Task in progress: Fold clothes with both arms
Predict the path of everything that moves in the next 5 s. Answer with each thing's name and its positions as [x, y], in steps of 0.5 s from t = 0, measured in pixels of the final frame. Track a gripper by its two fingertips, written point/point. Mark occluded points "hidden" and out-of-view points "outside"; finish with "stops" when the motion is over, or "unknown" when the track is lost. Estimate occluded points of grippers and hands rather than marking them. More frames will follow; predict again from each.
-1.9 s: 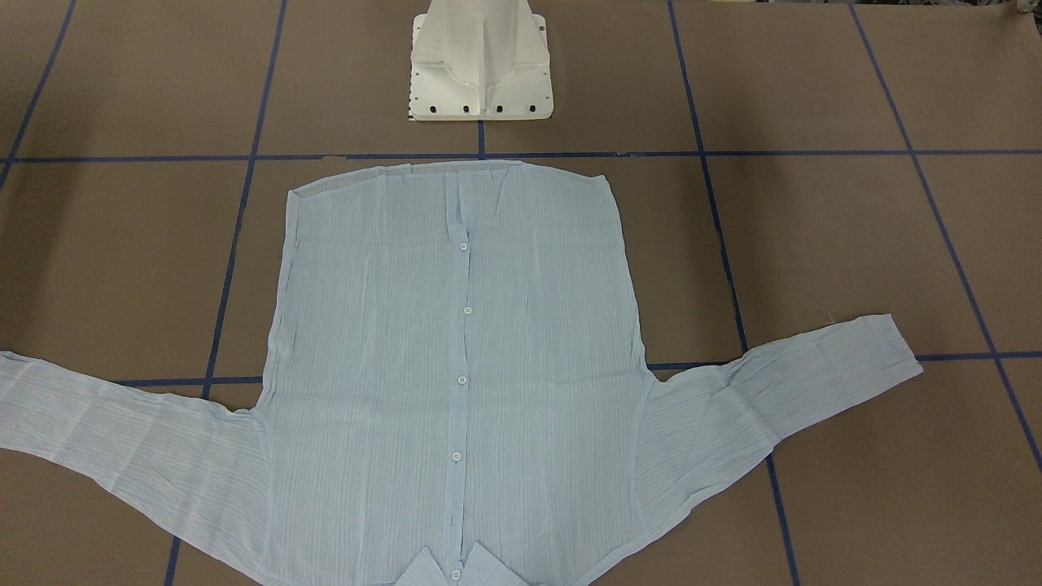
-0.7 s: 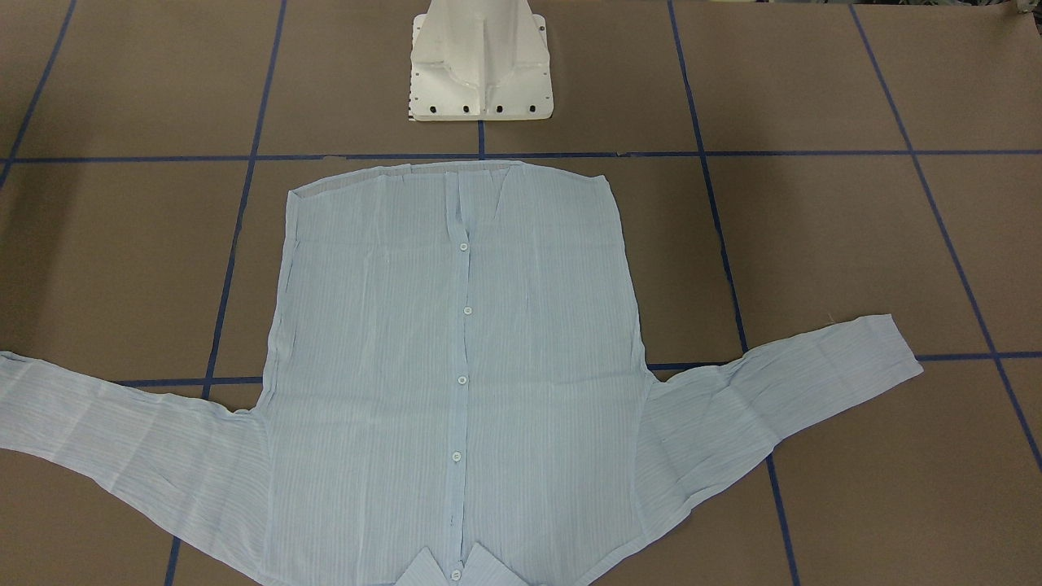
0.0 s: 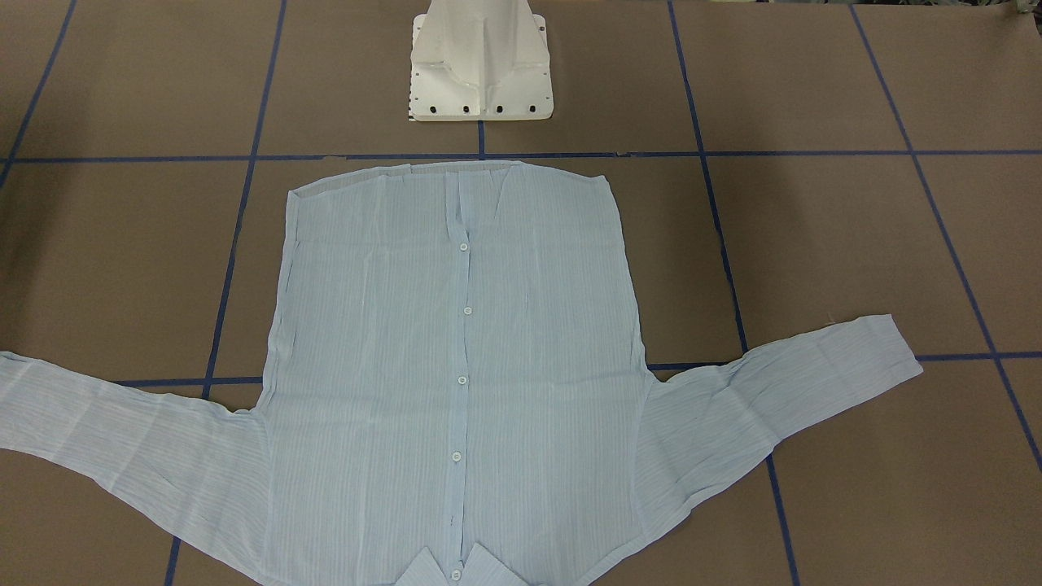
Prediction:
light blue button-up shirt: [446, 396] [446, 396] [446, 396] [446, 396] [446, 396] [446, 396] [446, 396] [446, 396] [447, 396] [456, 394] [477, 391]
robot's right gripper: outside outside outside outside outside outside outside outside outside [64, 383]/[63, 384] [274, 378]/[273, 378]

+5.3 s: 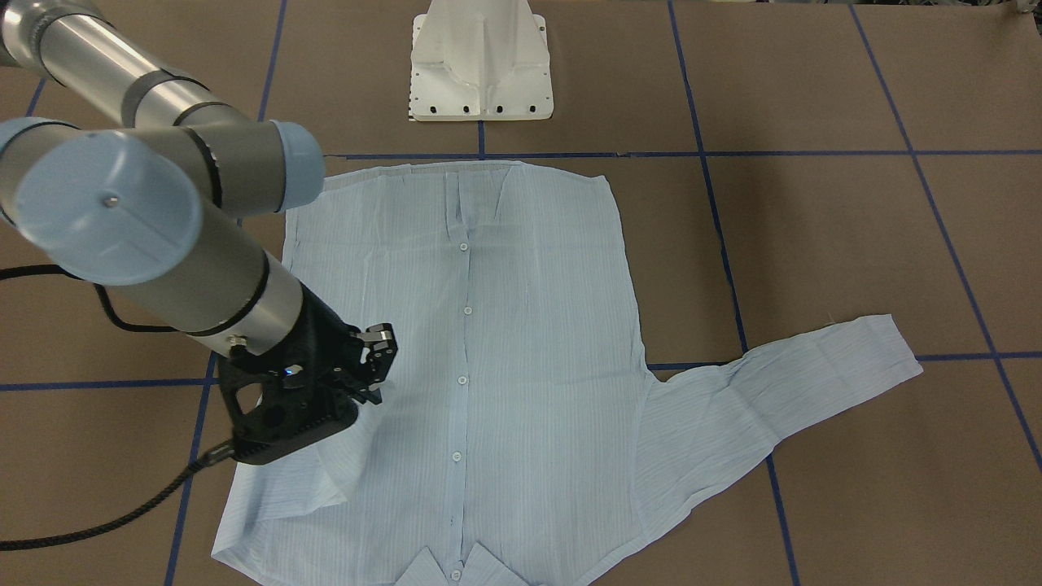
robot's left gripper: outside outside outside outside outside outside/[1006, 275] [947, 287]/[905, 298] [920, 301]/[883, 315] [913, 310]/[882, 321] [904, 314]/[877, 324] [899, 315]/[873, 324]
robot's right gripper: [376, 397]/[375, 398] [470, 401]/[468, 402] [520, 394]/[517, 396] [578, 371]/[536, 394] [570, 355]/[508, 374] [458, 336]/[390, 349] [332, 303]/[256, 318] [286, 297]/[209, 314] stops

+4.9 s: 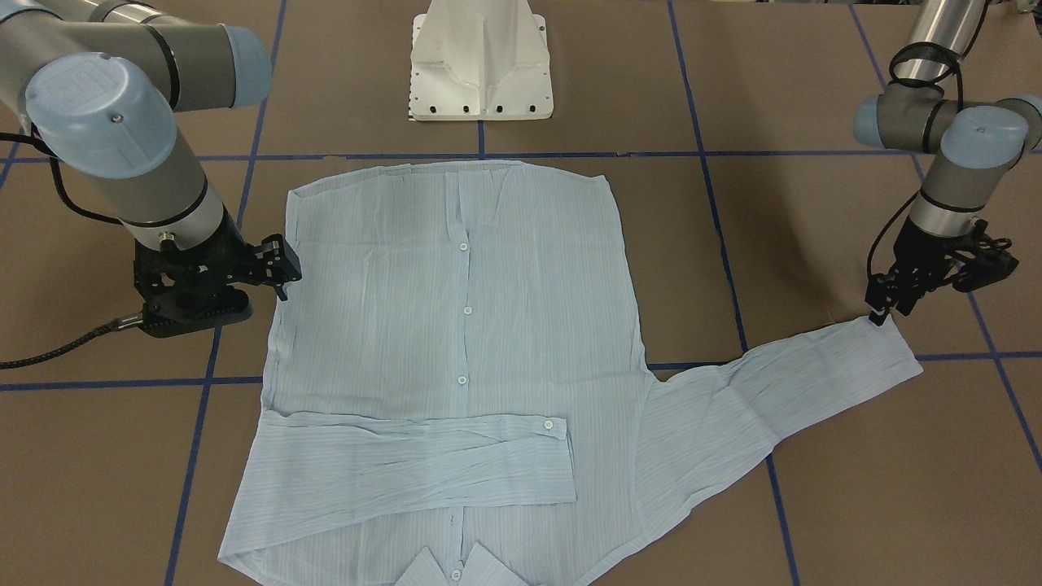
light blue button-up shirt: [488, 389] [488, 389] [488, 389] [488, 389] [486, 389] [482, 390] [478, 391] [472, 390] [464, 390] stops
robot's left gripper: [900, 315]/[874, 324] [896, 315]/[874, 323] [888, 319]/[878, 323] [878, 323]/[878, 323] [869, 316]/[869, 316] [840, 339]/[840, 339] [766, 362]/[766, 362] [645, 392]/[645, 392] [505, 354]/[505, 354] [471, 341]/[471, 341] [436, 344]/[436, 344]
robot's right gripper: [282, 294]/[205, 310] [283, 291]/[206, 307] [282, 291]/[205, 307] [279, 290]/[202, 306] [272, 284]/[196, 300] [251, 276]/[174, 291] [195, 272]/[117, 286] [136, 272]/[55, 288] [128, 271]/[47, 287] stops

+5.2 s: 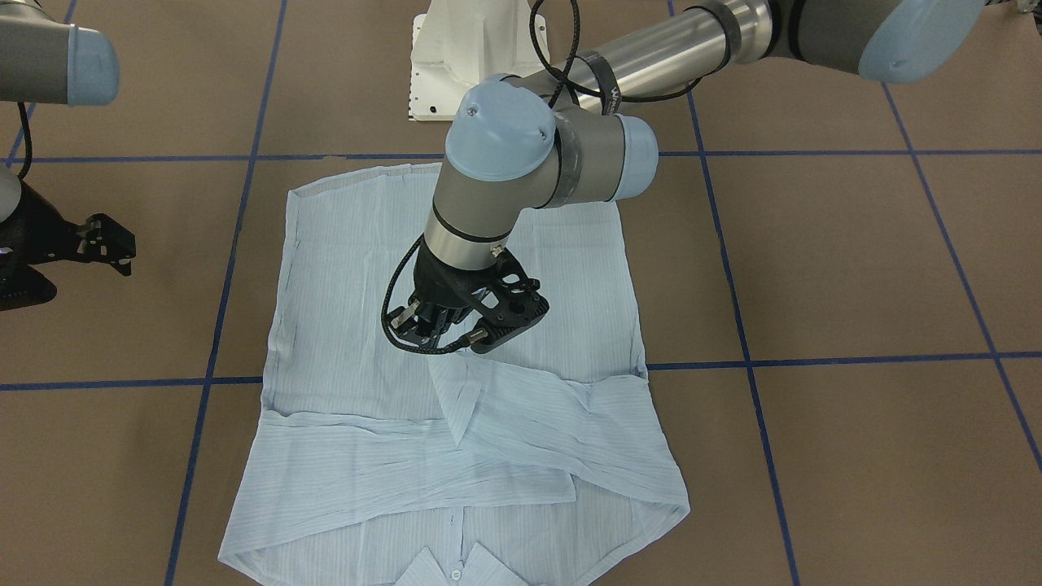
robot's left gripper: [425, 349]/[425, 349] [410, 366]/[410, 366] [401, 377]/[401, 377] [401, 391]/[401, 391] [385, 388]/[385, 388] [387, 394]/[387, 394] [327, 354]/[318, 355] [373, 347]/[317, 352] [415, 344]/[356, 349] [498, 313]/[443, 316] [576, 253]/[521, 252]
robot's right gripper: [126, 269]/[46, 284] [124, 269]/[44, 283] [120, 270]/[41, 283] [117, 270]/[37, 283] [115, 270]/[35, 283] [113, 270]/[33, 282] [111, 271]/[32, 284] [113, 269]/[33, 283] [131, 264]/[55, 278] [196, 266]/[127, 275] [290, 219]/[229, 224]

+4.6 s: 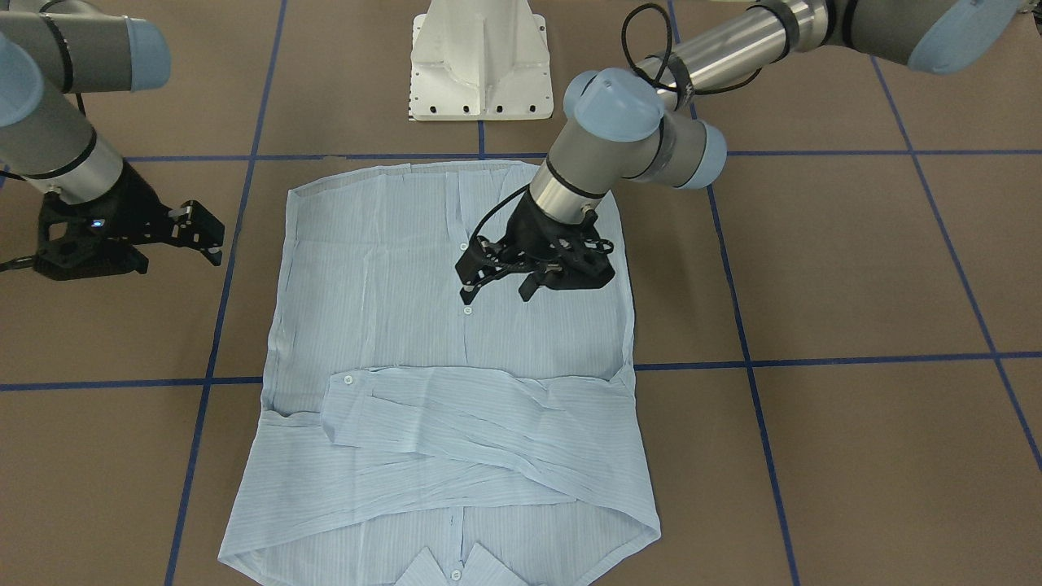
robot's left gripper: [519, 299]/[465, 301] [586, 246]/[530, 244] [599, 239]/[544, 239] [598, 239]/[543, 238] [602, 240]/[548, 241] [603, 240]/[550, 240] [603, 239]/[549, 239] [604, 240]/[550, 240] [605, 241]/[552, 242] [612, 244]/[559, 245] [621, 233]/[571, 237]
robot's right gripper: [218, 260]/[151, 267] [303, 208]/[244, 211] [314, 195]/[262, 199] [318, 202]/[268, 205] [318, 199]/[279, 201] [316, 198]/[283, 200] [311, 199]/[281, 201] [296, 202]/[289, 202] [292, 201]/[291, 201] stops

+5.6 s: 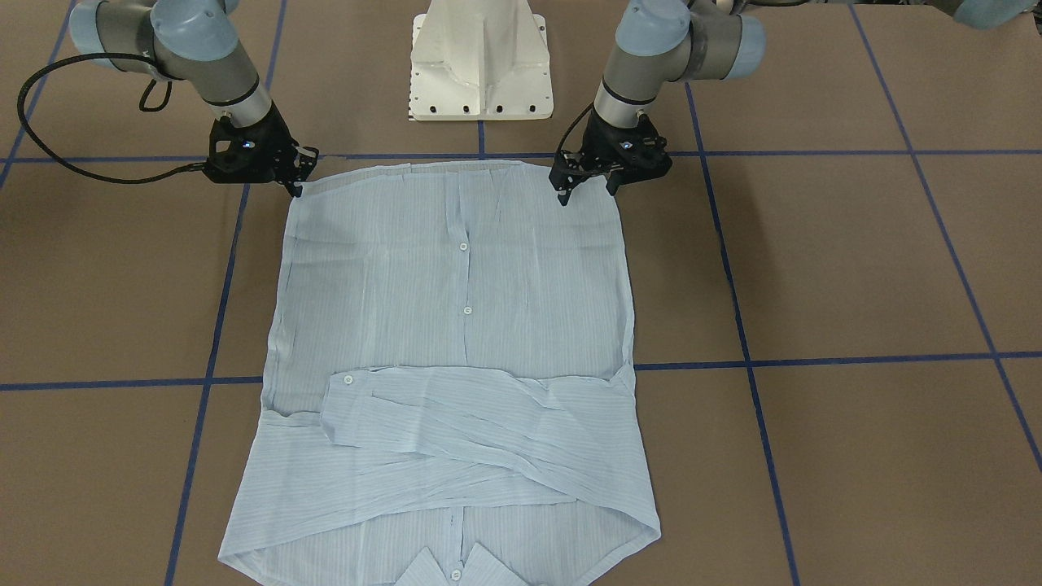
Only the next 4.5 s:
robot's left gripper: [607, 195]/[562, 204] [619, 186]/[578, 198] [614, 182]/[581, 191] [611, 184]/[587, 191] [601, 186]/[601, 186] [600, 172]/[600, 172] [606, 168]/[606, 168] [619, 186]/[619, 186] [623, 192]/[623, 192] [625, 193]/[624, 193]
robot's right gripper: [298, 194]/[298, 194] [300, 193]/[299, 193] [299, 193]/[299, 193] [298, 194]/[298, 194] [298, 193]/[298, 193] [298, 187]/[298, 187] [288, 185]/[288, 185] [275, 194]/[274, 194] [263, 208]/[263, 208] [256, 209]/[256, 209]

